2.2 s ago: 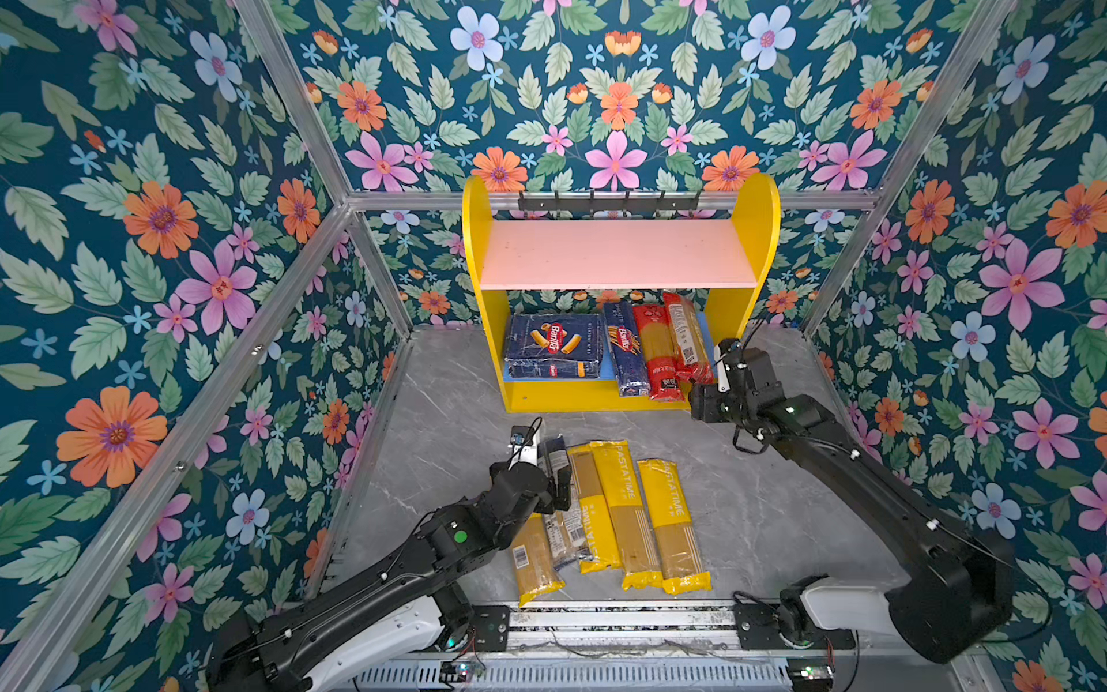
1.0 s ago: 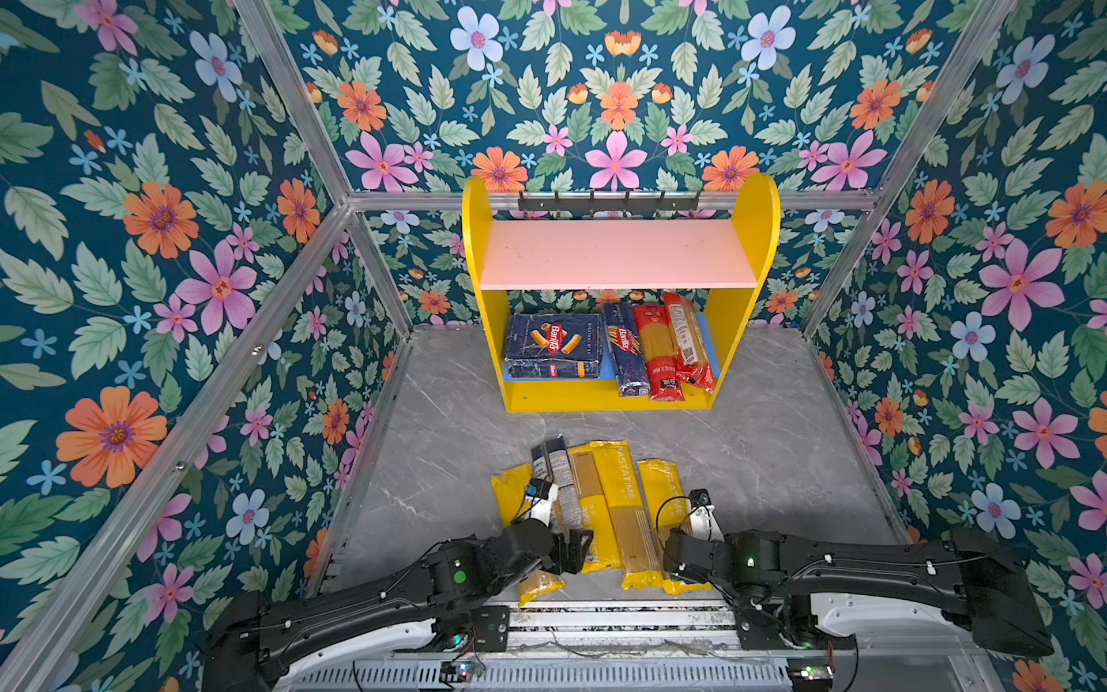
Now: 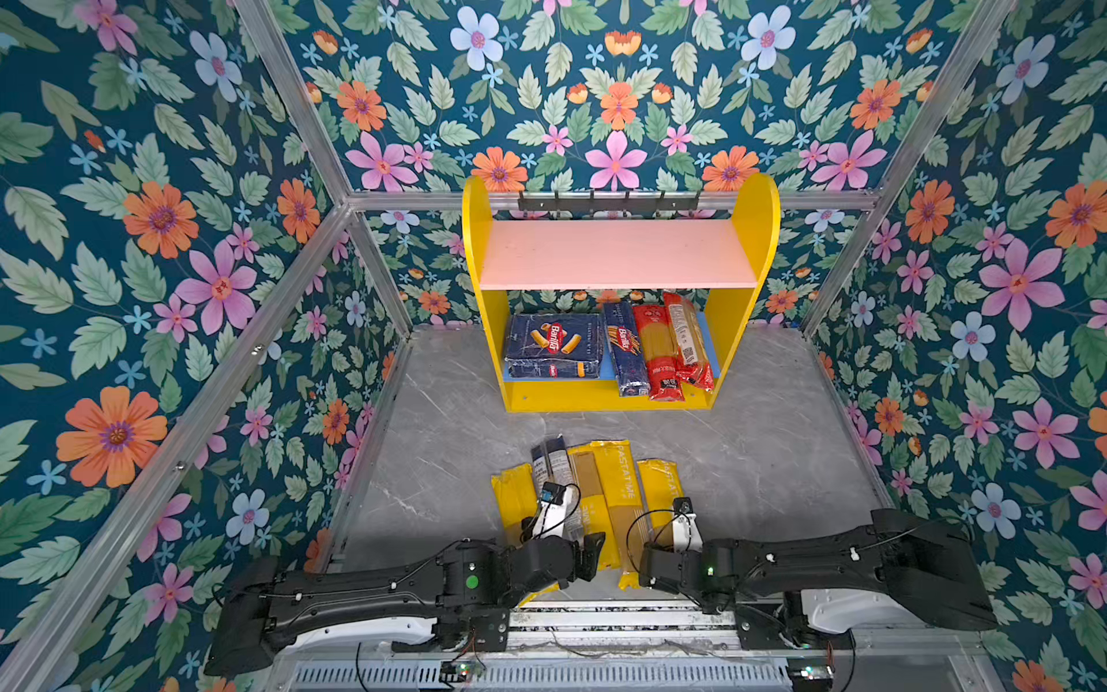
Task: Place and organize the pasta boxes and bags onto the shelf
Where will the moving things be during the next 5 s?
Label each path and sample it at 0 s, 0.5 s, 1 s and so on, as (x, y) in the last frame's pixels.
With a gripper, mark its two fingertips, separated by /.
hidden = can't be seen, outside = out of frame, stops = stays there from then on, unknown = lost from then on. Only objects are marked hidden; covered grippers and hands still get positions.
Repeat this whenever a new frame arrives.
yellow spaghetti bag: (671, 524) (669, 520) (678, 521) (695, 495) (696, 434) (699, 330) (698, 234) (714, 227) (712, 236) (707, 244) (707, 244)
robot's left gripper: (560, 522)/(604, 536) (554, 520)/(598, 533) (544, 514)/(589, 525) (547, 503)/(594, 515) (549, 461)/(599, 475) (566, 404)/(616, 421) (572, 385)/(621, 404) (562, 388)/(610, 405) (559, 393)/(607, 409) (546, 404)/(594, 417) (518, 442)/(566, 450)
robot's right gripper: (659, 558)/(702, 553) (670, 544)/(686, 543) (675, 552)/(692, 550) (694, 528)/(712, 525) (695, 467)/(716, 460) (703, 360)/(726, 354) (695, 260)/(716, 255) (715, 251)/(735, 247) (709, 241)/(755, 235) (685, 279)/(734, 266) (643, 386)/(687, 367)

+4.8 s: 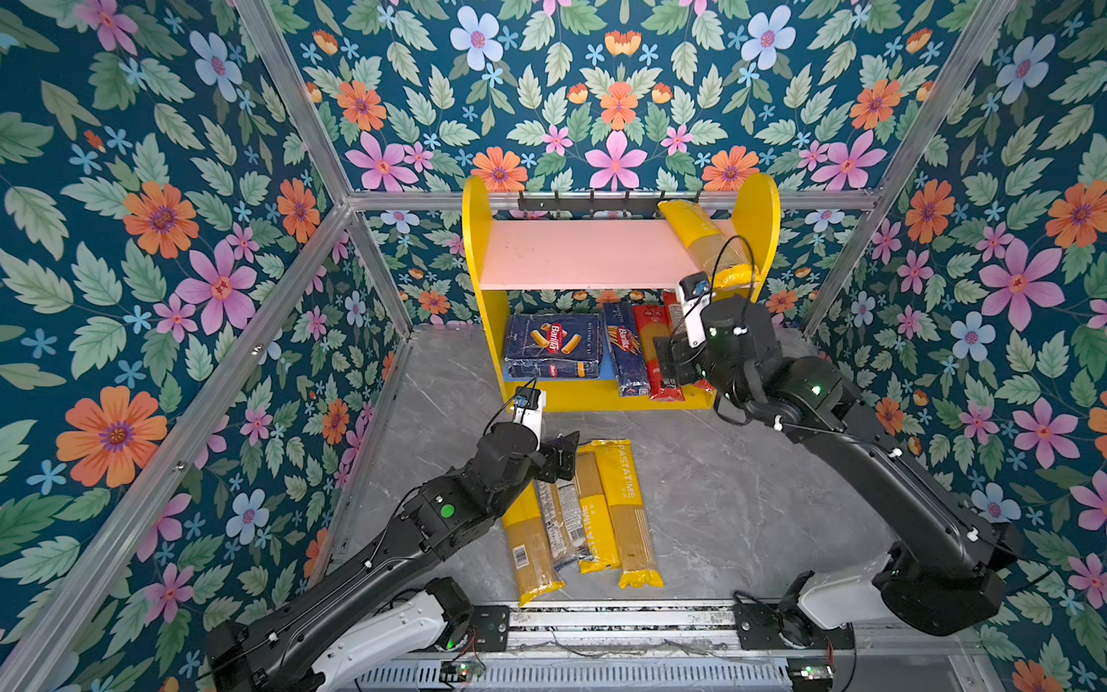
long yellow spaghetti bag: (626, 512) (626, 512) (626, 512) (626, 512) (626, 512) (628, 511) (640, 503) (655, 494) (675, 454) (678, 362) (669, 247)
robot's left gripper: (529, 424)/(577, 435) (510, 458)/(557, 463) (506, 489)/(551, 489) (514, 501)/(557, 499) (523, 501)/(564, 499) (529, 497)/(570, 494) (531, 490)/(572, 488) (527, 480)/(570, 479) (528, 464)/(572, 464) (544, 405)/(593, 409) (563, 380)/(612, 391)
robot's right gripper: (657, 341)/(703, 324) (640, 436)/(682, 421) (633, 503)/(674, 490) (623, 533)/(663, 522) (617, 541)/(656, 531) (620, 538)/(658, 530) (635, 528)/(649, 526) (655, 530)/(667, 527) (679, 486)/(691, 481) (681, 396)/(695, 390) (677, 284)/(691, 279)

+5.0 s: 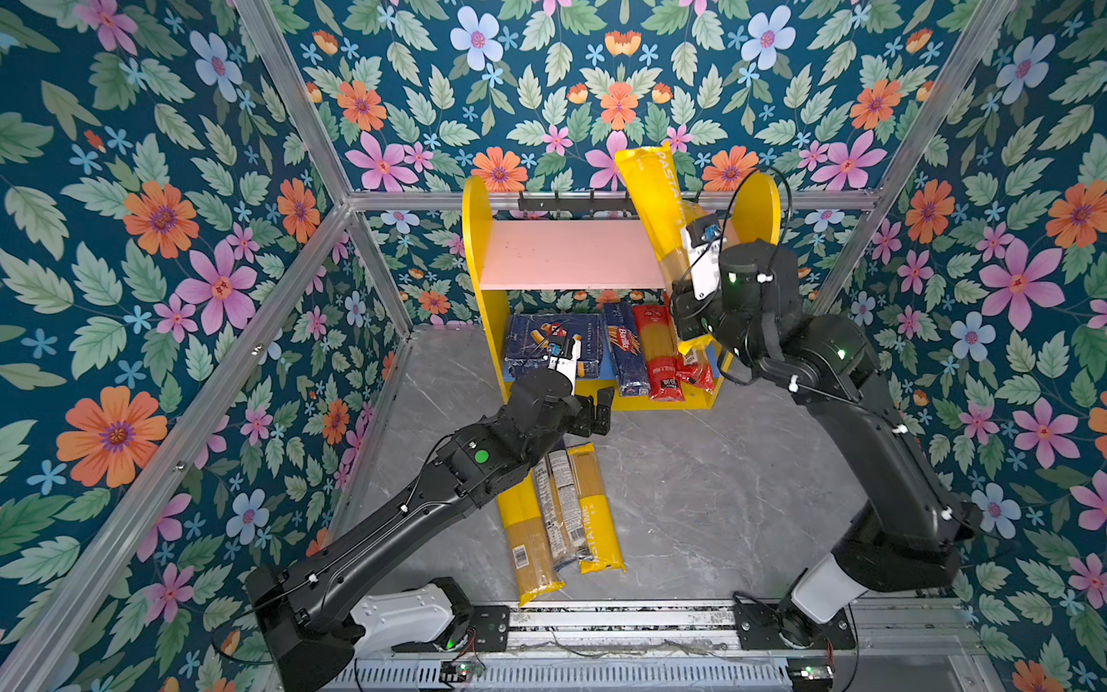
long yellow spaghetti bag: (669, 247) (661, 221) (658, 237) (657, 253) stops
robot's left gripper: (563, 380)/(612, 391) (564, 381)/(614, 392) (563, 382)/(613, 394) (554, 387)/(604, 398) (522, 417)/(573, 424) (493, 464)/(542, 465) (495, 487)/(541, 484) stops
robot's right gripper: (677, 284)/(691, 279) (664, 252)/(678, 248) (655, 247)/(695, 237) (659, 248)/(706, 236) (649, 329)/(695, 312) (633, 415)/(675, 398) (628, 486)/(666, 471) (622, 514)/(660, 501) (593, 525)/(631, 510) (589, 538)/(626, 522) (588, 541)/(625, 526)

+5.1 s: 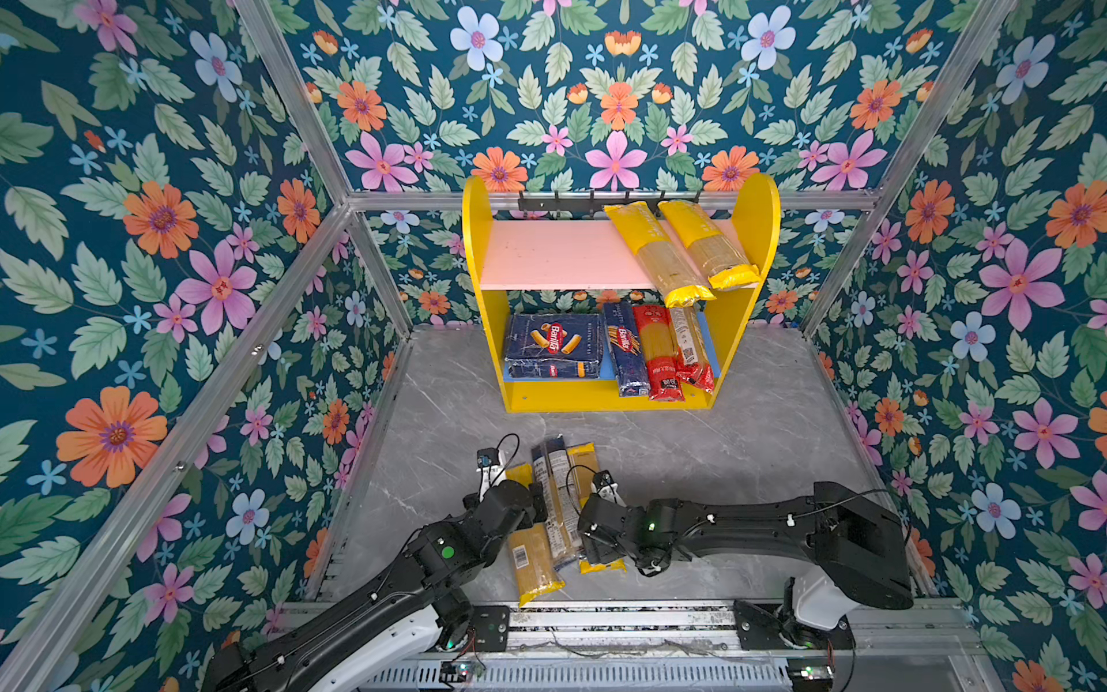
yellow spaghetti bag: (592, 507) (591, 507) (589, 506) (599, 500) (611, 495) (612, 495) (613, 495) (615, 494) (621, 492) (635, 490) (645, 446)
robot's left gripper: (496, 493)/(540, 486) (493, 492)/(538, 485) (492, 493)/(537, 485) (490, 493)/(536, 485) (491, 492)/(537, 484) (497, 490)/(543, 482) (500, 488)/(545, 480) (501, 484)/(547, 476) (500, 481)/(545, 473) (494, 480)/(539, 471) (495, 469)/(542, 460)
robot's right gripper: (587, 542)/(624, 526) (582, 547)/(619, 531) (579, 547)/(617, 531) (596, 532)/(634, 520) (626, 533)/(667, 518) (627, 538)/(667, 519) (619, 535)/(656, 513) (617, 518)/(638, 507) (626, 523)/(635, 517) (641, 508)/(652, 502) (656, 470)/(668, 462)

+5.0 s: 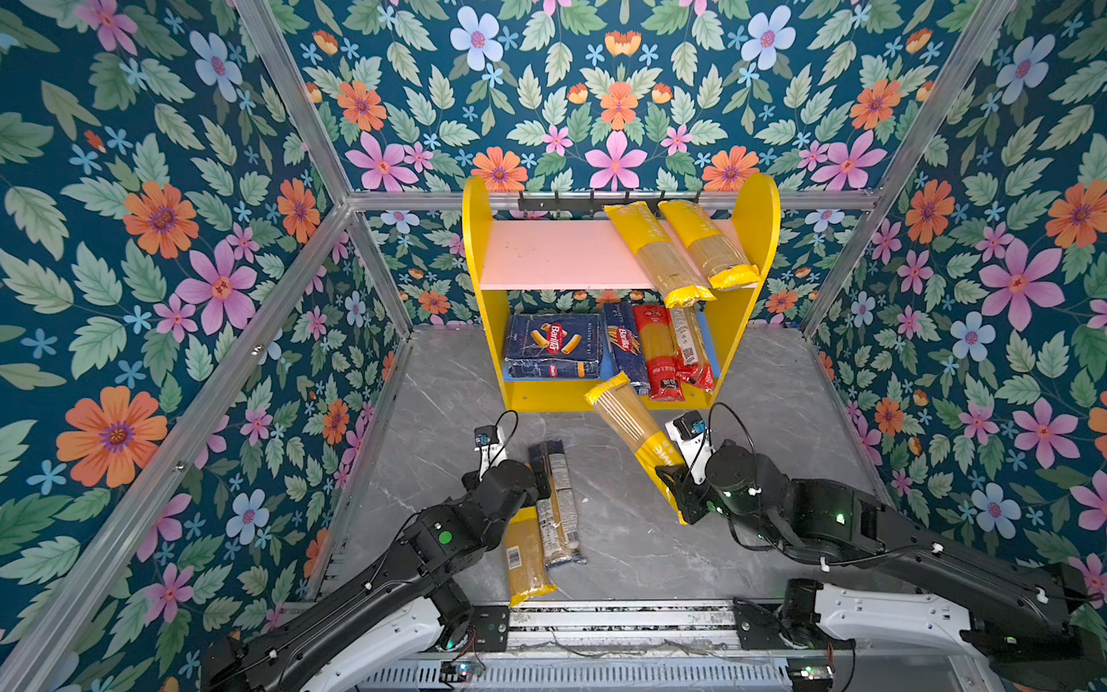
yellow spaghetti bag: (645, 446) (625, 341) (602, 242) (594, 215) (609, 220) (613, 233) (614, 248) stops
robot's left gripper: (495, 469)/(542, 460) (499, 451)/(548, 445) (496, 444)/(546, 439) (492, 444)/(542, 438) (494, 442)/(544, 436) (493, 440)/(543, 434) (489, 443)/(539, 435) (485, 458)/(534, 448) (484, 504)/(524, 487) (488, 529)/(524, 511) (503, 529)/(532, 516)
robot's right gripper: (656, 470)/(668, 462) (638, 377)/(651, 367) (611, 240)/(626, 234) (614, 242)/(627, 237) (614, 242)/(628, 236) (615, 251)/(638, 241) (611, 240)/(647, 226) (601, 295)/(649, 267) (636, 383)/(688, 357) (667, 415)/(719, 393) (683, 434)/(734, 413)

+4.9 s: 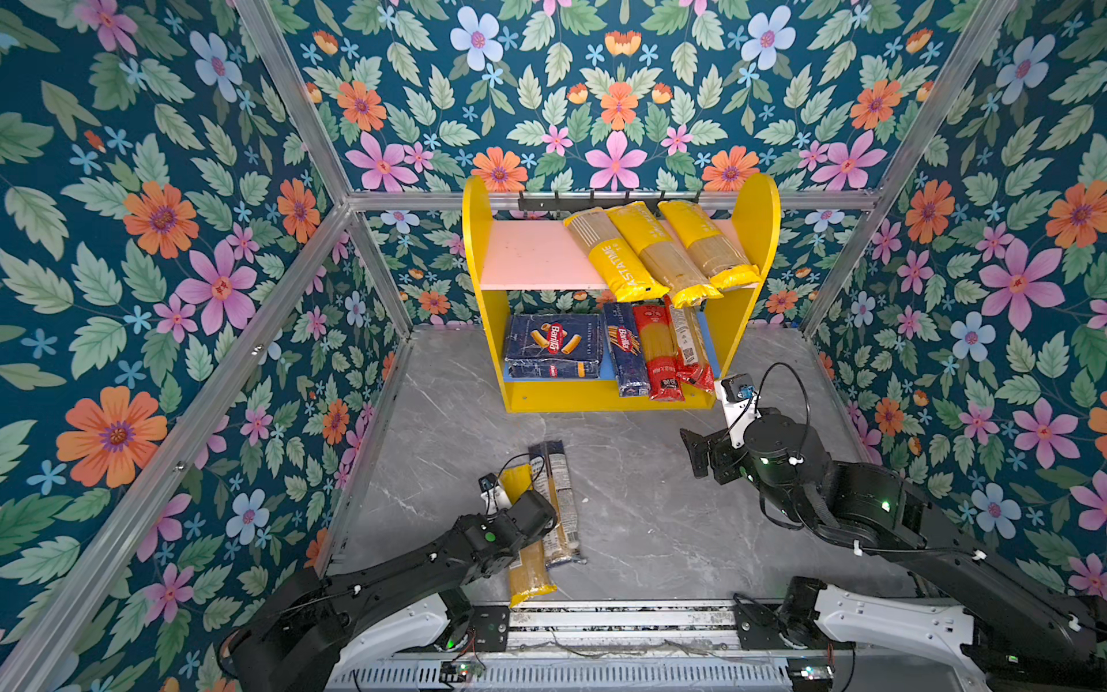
clear and navy spaghetti bag: (555, 503) (573, 489) stops
yellow spaghetti bag with barcode: (524, 533) (540, 506) (547, 500) (545, 498) (545, 498) (546, 502) (544, 509) (540, 483) (541, 457) (546, 422) (548, 396)
robot's left gripper: (502, 532)/(532, 517) (526, 497)/(549, 491) (513, 505)/(552, 496) (523, 526)/(563, 521) (519, 527)/(558, 522) (532, 523)/(544, 521) (531, 529)/(547, 528) (527, 497)/(544, 498) (528, 472)/(546, 475) (529, 441)/(548, 445) (529, 419)/(549, 424)
robot's right gripper: (682, 432)/(733, 411) (691, 442)/(742, 422) (689, 448)/(740, 429) (691, 450)/(741, 432) (692, 451)/(742, 434) (690, 451)/(739, 434) (687, 448)/(736, 430) (687, 441)/(738, 424) (686, 432)/(738, 415) (686, 418)/(740, 400) (689, 408)/(745, 389)

